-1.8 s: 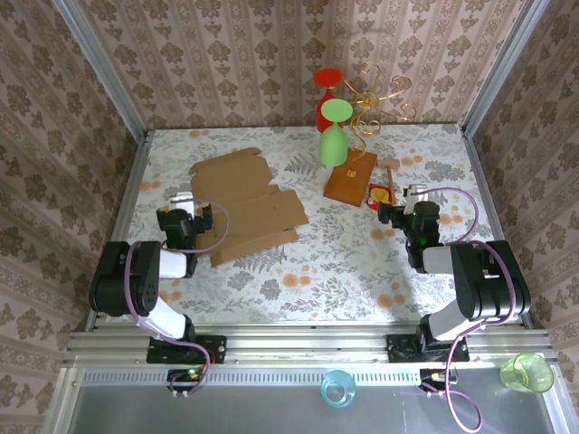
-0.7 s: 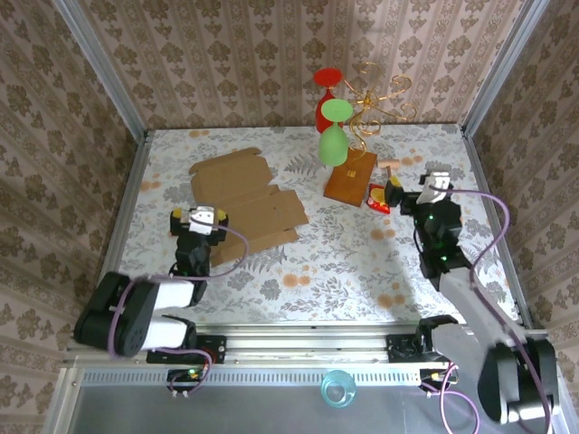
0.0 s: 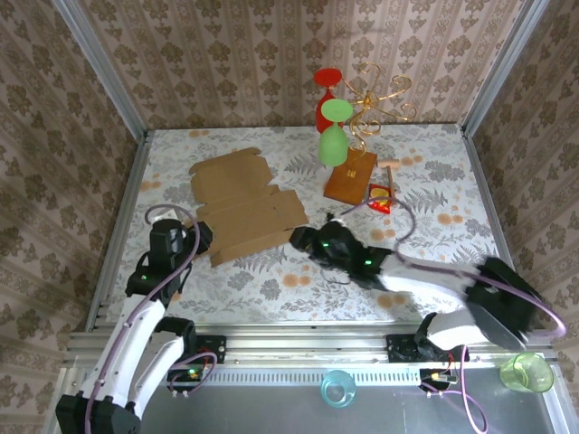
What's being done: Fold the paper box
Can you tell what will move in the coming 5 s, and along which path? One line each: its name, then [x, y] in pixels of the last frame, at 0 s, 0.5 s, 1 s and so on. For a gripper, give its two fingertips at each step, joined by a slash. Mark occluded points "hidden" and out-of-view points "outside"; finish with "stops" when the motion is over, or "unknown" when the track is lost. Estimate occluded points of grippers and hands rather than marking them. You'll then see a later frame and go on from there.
brown cardboard box: [243, 207] [243, 207] [242, 205] [240, 200] [240, 200] [240, 200] [240, 200] [251, 197] [256, 197] stops
robot's left gripper: [192, 234]/[204, 227] [193, 244]/[204, 237] [194, 246]/[204, 240] [195, 246]/[204, 240] [195, 248]/[209, 236] [186, 247]/[194, 233] [182, 209]/[186, 204] [206, 211]/[212, 207] [219, 217]/[224, 214] stops
robot's right gripper: [294, 235]/[308, 245] [253, 247]/[258, 258] [257, 242]/[261, 252] [261, 240]/[261, 240] [264, 237]/[264, 237] [267, 229]/[271, 234] [266, 229]/[273, 239] [275, 229]/[284, 242] [290, 224]/[298, 238] [287, 219]/[295, 232] [288, 219]/[292, 227]

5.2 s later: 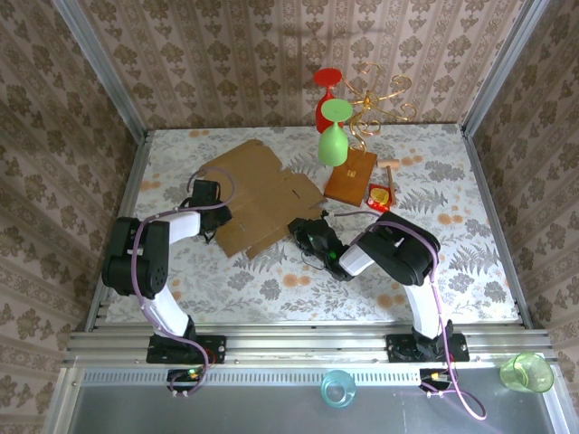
brown cardboard box: [258, 197] [261, 197] [267, 194] [276, 189] [279, 183] [283, 177] [283, 188] [282, 203] [284, 209] [285, 212] [284, 215]
robot's left gripper: [220, 218]/[225, 215] [197, 205]/[213, 197] [184, 196]/[197, 188] [237, 219]/[241, 216] [250, 220]/[253, 216] [251, 215]/[253, 211] [259, 220]/[261, 215] [226, 227]/[229, 221] [206, 220]/[211, 212] [225, 203]/[233, 193] [230, 199]/[239, 189]
robot's right gripper: [291, 222]/[292, 224] [287, 211]/[287, 211] [289, 200]/[289, 200] [288, 174]/[289, 174] [283, 166]/[283, 166] [283, 154]/[283, 154] [282, 149]/[282, 149] [281, 155]/[281, 155] [282, 164]/[282, 164] [282, 169]/[282, 169] [281, 170]/[281, 170]

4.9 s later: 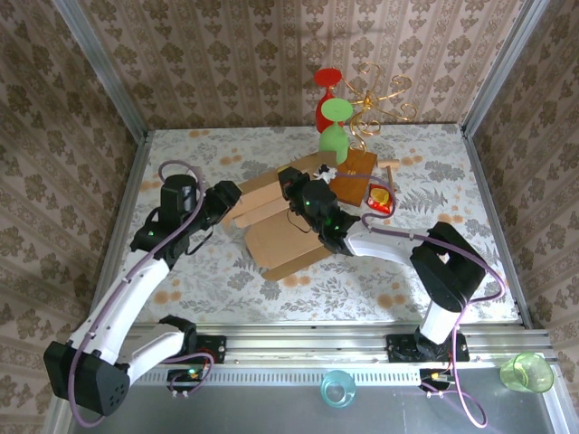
brown cardboard box: [284, 214] [283, 216] [282, 221] [281, 224] [282, 226] [282, 226] [280, 229] [271, 234] [270, 234] [273, 234] [280, 233]
robot's left gripper: [229, 199]/[238, 189] [237, 199]/[246, 189] [238, 193]/[240, 191] [236, 197]/[242, 189] [240, 201]/[247, 193] [232, 208]/[243, 198] [243, 198]/[248, 193] [243, 199]/[243, 199] [240, 199]/[241, 198] [228, 205]/[235, 194] [202, 237]/[204, 233]
robot's right gripper: [281, 170]/[281, 170] [281, 172]/[281, 172] [284, 176]/[284, 176] [284, 177]/[284, 177] [283, 180]/[283, 180] [283, 180]/[283, 180] [282, 181]/[282, 181] [282, 191]/[282, 199] [279, 195]/[278, 202] [278, 192]/[278, 192] [288, 188]/[288, 188]

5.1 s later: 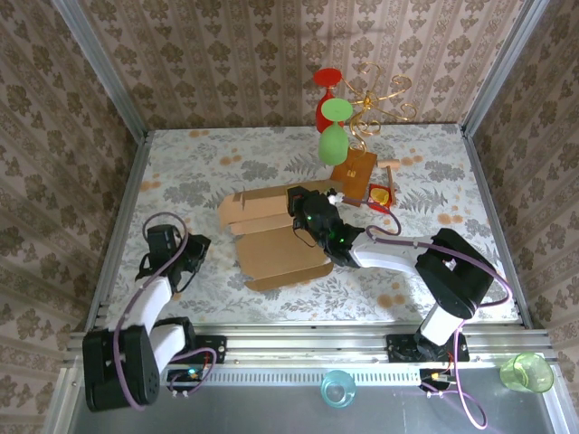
brown cardboard box: [281, 233] [285, 231] [286, 228] [291, 230] [290, 233] [293, 231] [294, 231] [297, 231] [303, 233] stops
robot's left gripper: [208, 243]/[209, 241] [231, 231]/[231, 229] [239, 220]/[240, 216] [244, 231]/[248, 224] [225, 240]/[233, 230] [206, 241]/[214, 234] [218, 233]/[224, 231] [234, 221]/[242, 221] [245, 220]/[254, 222] [256, 222]/[264, 225] [261, 223]/[273, 227]
robot's right gripper: [290, 189]/[290, 189] [294, 187]/[294, 187] [299, 181]/[299, 181] [301, 181]/[301, 181] [299, 186]/[299, 186] [298, 190]/[298, 190] stops

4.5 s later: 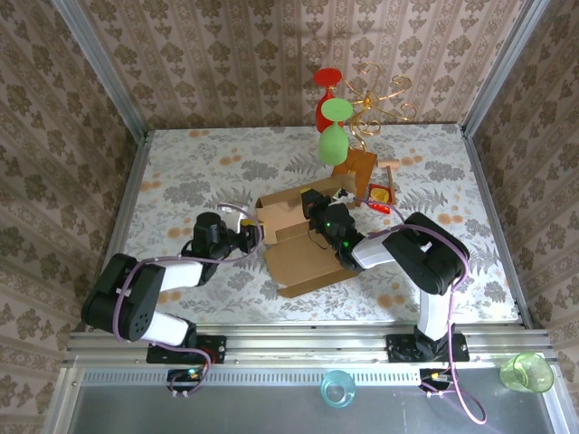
brown cardboard box: [306, 235] [305, 236] [305, 236] [305, 237] [306, 237] [306, 237] [299, 228] [295, 230] [293, 240] stops
robot's left gripper: [256, 222]/[264, 225] [261, 223]/[273, 227] [263, 218]/[272, 221] [262, 216]/[271, 218] [265, 215]/[268, 215] [264, 213]/[267, 213] [255, 215]/[256, 215] [246, 220]/[247, 220] [245, 220]/[247, 220] [251, 221]/[253, 221] [253, 219]/[255, 220]
robot's right gripper: [302, 191]/[302, 191] [302, 192]/[302, 192] [303, 191]/[303, 191] [301, 196]/[301, 196] [302, 196]/[302, 196] [303, 196]/[303, 196] [304, 199]/[305, 207] [342, 181]/[347, 194] [333, 170]/[346, 181] [321, 177]/[338, 188] [316, 180]/[332, 190]

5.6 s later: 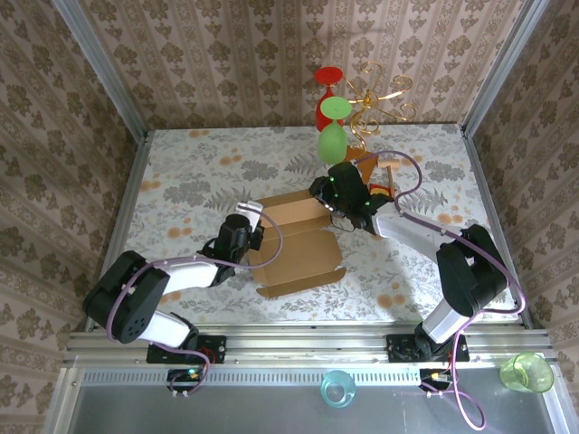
robot's right gripper: [315, 187]/[326, 195] [318, 189]/[320, 191] [338, 197]/[346, 210] [330, 216]/[341, 226] [321, 210]/[331, 217] [320, 210]/[328, 215] [313, 212]/[322, 216] [305, 208]/[314, 211] [301, 213]/[310, 215] [306, 216]/[316, 218] [360, 198]/[370, 201]

